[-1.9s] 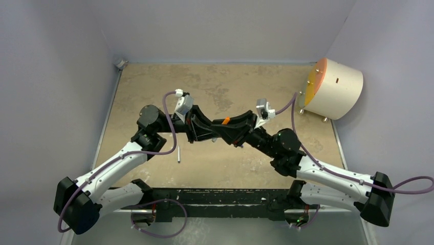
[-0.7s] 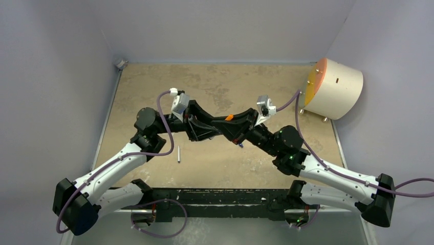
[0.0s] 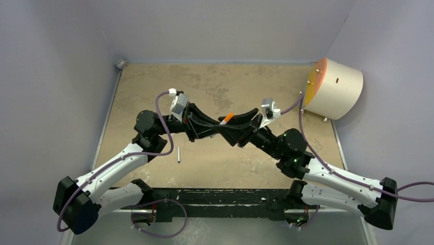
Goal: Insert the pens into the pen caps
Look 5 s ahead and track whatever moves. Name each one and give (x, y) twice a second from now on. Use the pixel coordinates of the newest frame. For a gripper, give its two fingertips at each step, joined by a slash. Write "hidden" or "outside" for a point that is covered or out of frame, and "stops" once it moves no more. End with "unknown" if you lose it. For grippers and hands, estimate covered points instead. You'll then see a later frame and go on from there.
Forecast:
white pen with orange cap: (222, 125) (221, 116) (221, 116) (221, 116) (221, 116) (221, 116) (222, 116) (223, 116) (228, 117) (229, 120) (229, 120)
robot's left gripper: (224, 126)/(223, 128) (223, 118)/(223, 120) (223, 117)/(223, 119) (223, 118)/(223, 120) (223, 118)/(223, 120) (223, 118)/(223, 120) (223, 116)/(223, 118) (225, 116)/(226, 118) (231, 116)/(231, 118) (231, 120)/(231, 121) (230, 120)/(230, 122)
robot's right gripper: (213, 127)/(216, 121) (220, 136)/(223, 129) (227, 119)/(233, 111) (223, 109)/(230, 103) (220, 108)/(225, 102) (222, 105)/(223, 104) (220, 105)/(221, 104) (223, 106)/(223, 106) (227, 107)/(228, 107) (229, 112)/(230, 111) (227, 112)/(228, 112)

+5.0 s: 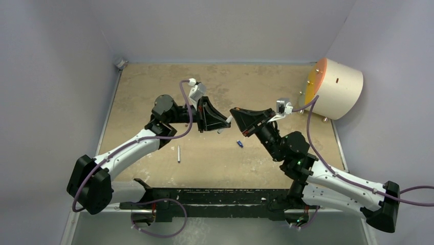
white pen with orange cap: (229, 120) (229, 122) (226, 124) (223, 125) (221, 125) (221, 127) (223, 105) (223, 90) (215, 96) (204, 109) (196, 118)
robot's left gripper: (230, 121)/(230, 122) (231, 123)/(231, 124) (230, 123)/(230, 124) (226, 125)/(226, 126) (224, 126)/(224, 127) (224, 127)/(223, 129) (225, 119)/(225, 121) (226, 89)/(226, 90) (218, 104)/(219, 105) (202, 115)/(203, 115) (196, 117)/(197, 118)
robot's right gripper: (228, 113)/(228, 112) (229, 115)/(230, 114) (226, 115)/(227, 114) (223, 118)/(223, 118) (216, 118)/(217, 118) (220, 122)/(221, 121) (215, 129)/(218, 128) (210, 168)/(212, 165) (230, 158)/(233, 156) stops

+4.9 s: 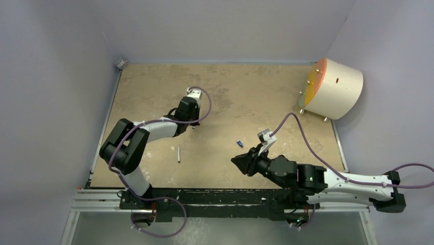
thin white pen: (179, 154) (179, 154) (179, 154) (179, 154) (179, 154) (179, 154) (179, 154) (179, 154) hidden hidden (230, 118)
robot's left gripper: (196, 117)/(197, 118) (195, 118)/(197, 118) (194, 118)/(198, 118) (195, 114)/(199, 115) (180, 92)/(189, 91) (150, 102)/(164, 98) (142, 108)/(157, 103) (140, 108)/(156, 103) (140, 108)/(156, 103) (146, 107)/(163, 102) (191, 99)/(197, 103)
robot's right gripper: (232, 158)/(235, 157) (233, 160)/(236, 158) (234, 160)/(237, 158) (234, 160)/(237, 159) (216, 161)/(224, 157) (168, 144)/(176, 140) (174, 149)/(180, 145) (176, 151)/(181, 148) (181, 149)/(182, 149) (197, 144)/(197, 144) (222, 117)/(223, 117)

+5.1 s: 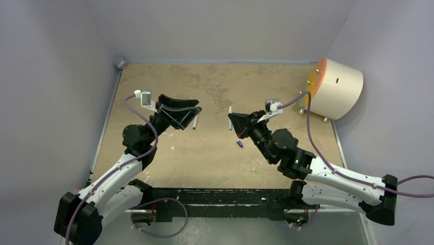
thin white pen: (230, 118) (220, 114) (215, 108) (214, 107) (216, 105) (218, 101) (223, 89) (215, 101) (212, 108) (217, 115) (219, 119)
robot's left gripper: (198, 100)/(200, 107) (209, 109)/(209, 116) (214, 111)/(214, 117) (215, 105)/(215, 112) (219, 109)/(219, 112) (222, 105)/(223, 106) (226, 90)/(227, 91) (216, 104)/(216, 105) (213, 112)/(214, 113) (219, 120)/(219, 121) (220, 123)/(221, 124)
robot's right gripper: (230, 113)/(230, 113) (220, 110)/(220, 110) (214, 102)/(215, 101) (213, 102)/(214, 101) (215, 100)/(215, 99) (219, 98)/(219, 97) (221, 91)/(227, 88) (222, 115)/(229, 113) (242, 129)/(251, 128) (241, 122)/(246, 120) (237, 136)/(244, 133)

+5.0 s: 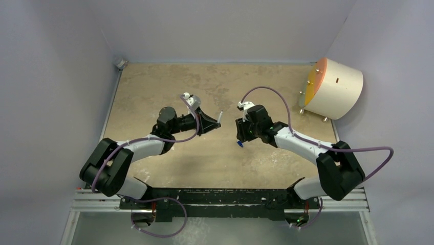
thin white pen: (219, 119) (219, 121) (218, 122) (218, 121) (219, 120) (221, 118) (227, 123) (228, 121) stops
blue pen cap: (240, 144) (240, 144) (240, 144) hidden (238, 142) (233, 108) (230, 95) (229, 99) (229, 104) stops
robot's left gripper: (220, 123)/(220, 124) (219, 126)/(219, 127) (219, 126)/(219, 127) (218, 125)/(219, 126) (219, 123)/(219, 124) (224, 123)/(225, 124) (231, 128)/(231, 128) (231, 126)/(231, 127) stops
robot's right gripper: (237, 136)/(244, 134) (237, 138)/(243, 135) (234, 143)/(241, 140) (236, 142)/(240, 141) (235, 139)/(235, 139) (233, 100)/(234, 100) (231, 88)/(231, 88) (228, 95)/(228, 95) (228, 99)/(228, 99) stops

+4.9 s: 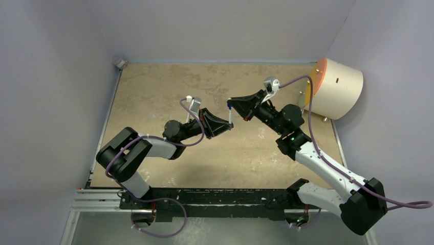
thin white pen: (230, 118) (230, 118) (229, 115) (230, 114) (230, 113) (230, 111) (230, 110) hidden hidden hidden (203, 117)
robot's left gripper: (233, 124)/(233, 125) (233, 123)/(233, 124) (231, 120)/(232, 121) (231, 117)/(232, 118) (232, 118)/(233, 120) (234, 119)/(235, 120) (230, 113)/(230, 115) (211, 115)/(212, 115) (200, 119)/(202, 119) (199, 120)/(203, 121) (201, 107)/(208, 108)
robot's right gripper: (229, 99)/(229, 99) (228, 100)/(229, 100) (228, 100)/(228, 99) (229, 100)/(229, 100) (232, 104)/(232, 104) (235, 104)/(236, 104) (238, 112)/(243, 107) (239, 116)/(244, 113) (238, 117)/(243, 115) stops

